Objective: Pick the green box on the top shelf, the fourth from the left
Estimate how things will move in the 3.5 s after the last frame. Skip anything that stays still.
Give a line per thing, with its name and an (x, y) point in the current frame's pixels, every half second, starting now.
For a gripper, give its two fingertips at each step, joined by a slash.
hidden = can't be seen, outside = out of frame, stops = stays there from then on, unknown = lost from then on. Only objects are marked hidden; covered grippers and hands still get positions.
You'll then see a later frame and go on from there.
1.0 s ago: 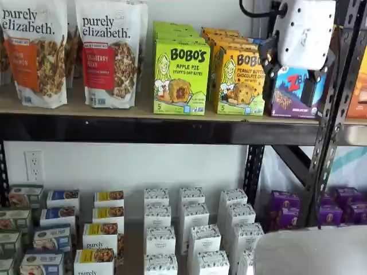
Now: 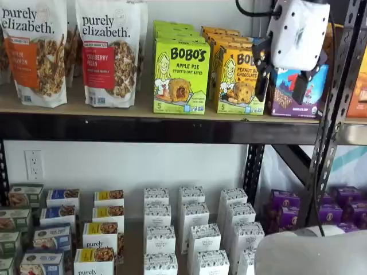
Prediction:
robot gripper: (260, 101)/(298, 104) (247, 94)/(284, 97) (238, 88)/(275, 93) (230, 83)/(266, 89) (219, 77)/(255, 83) (210, 70)/(246, 76) (202, 64)/(237, 69) (196, 58)/(230, 64)

